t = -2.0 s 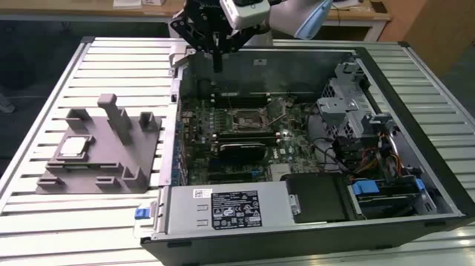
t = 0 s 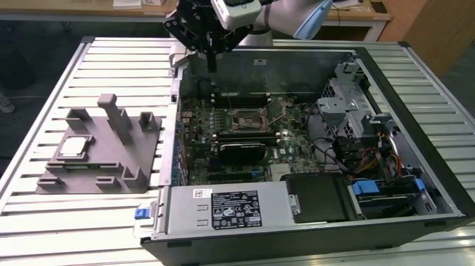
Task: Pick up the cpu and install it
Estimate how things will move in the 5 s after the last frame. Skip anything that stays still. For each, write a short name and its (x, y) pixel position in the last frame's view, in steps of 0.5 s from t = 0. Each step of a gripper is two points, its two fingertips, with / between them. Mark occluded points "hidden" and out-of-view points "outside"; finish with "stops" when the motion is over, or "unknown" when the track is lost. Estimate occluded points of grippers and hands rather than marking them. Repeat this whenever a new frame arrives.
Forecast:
gripper: (214, 76)/(214, 76) (211, 76)/(211, 76) (208, 76)/(208, 76) (205, 76)/(204, 76) (201, 76)/(201, 76) (198, 76)/(198, 76) (194, 76)/(194, 76) (190, 76)/(190, 76) (186, 76)/(186, 76) (182, 76)/(182, 76) (179, 76)/(179, 76)

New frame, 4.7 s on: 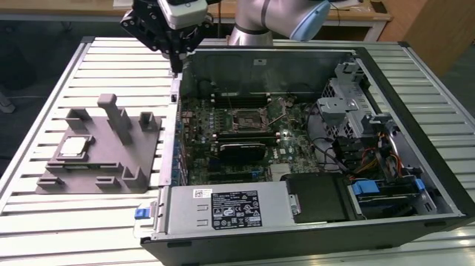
gripper: (181, 76)/(181, 76) (178, 76)/(177, 76) (174, 76)/(174, 76) (171, 76)/(171, 76) (167, 76)/(167, 76) (164, 76)/(164, 76) (160, 77)/(160, 76) (157, 77)/(157, 76) (154, 77)/(154, 76) (151, 77)/(151, 77) (148, 77)/(147, 77)

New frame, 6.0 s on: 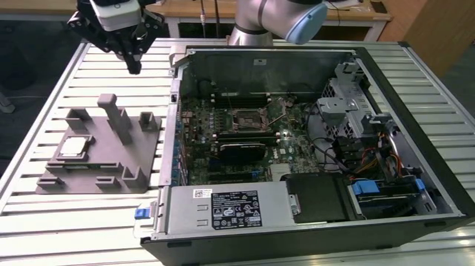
gripper: (140, 78)/(140, 78) (138, 78)/(138, 78) (136, 79)/(136, 79) (134, 80)/(134, 80) (132, 81)/(132, 81) (130, 82)/(130, 82) (128, 83)/(128, 83) (126, 84)/(126, 84) (124, 85)/(123, 85) (121, 86)/(121, 86) (119, 88)/(118, 88)

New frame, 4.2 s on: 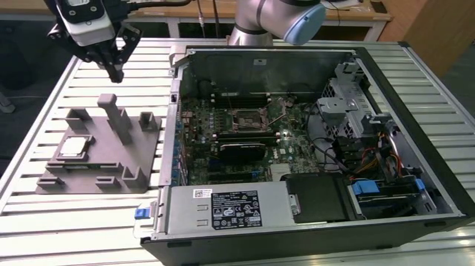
gripper: (123, 86)/(122, 86) (120, 87)/(120, 87) (118, 88)/(117, 88) (115, 89)/(114, 89) (112, 90)/(112, 90) (109, 91)/(109, 91) (107, 93)/(106, 93) (104, 95)/(103, 95) (100, 96)/(100, 96) (97, 97)/(96, 97) (93, 99)/(93, 99)

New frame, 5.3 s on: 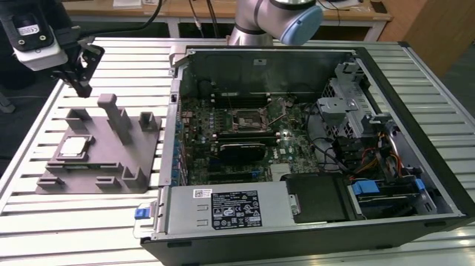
gripper: (92, 99)/(91, 99) (89, 101)/(88, 101) (86, 102)/(85, 102) (83, 103)/(83, 103) (80, 105)/(80, 105) (78, 106)/(78, 106) (76, 108)/(75, 108) (75, 110)/(74, 110) stops

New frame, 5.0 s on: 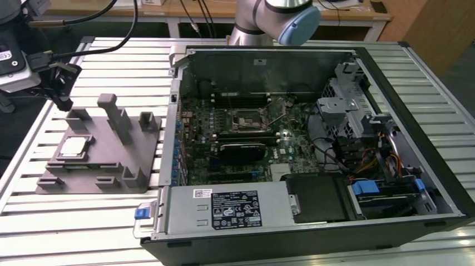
gripper: (72, 112)/(72, 112) (72, 113)/(72, 113) (72, 113)/(71, 113) (72, 114)/(71, 114) (72, 115)/(71, 115) (72, 117)/(72, 117) (73, 120)/(72, 120) (73, 122)/(73, 122) (73, 124)/(73, 124) stops

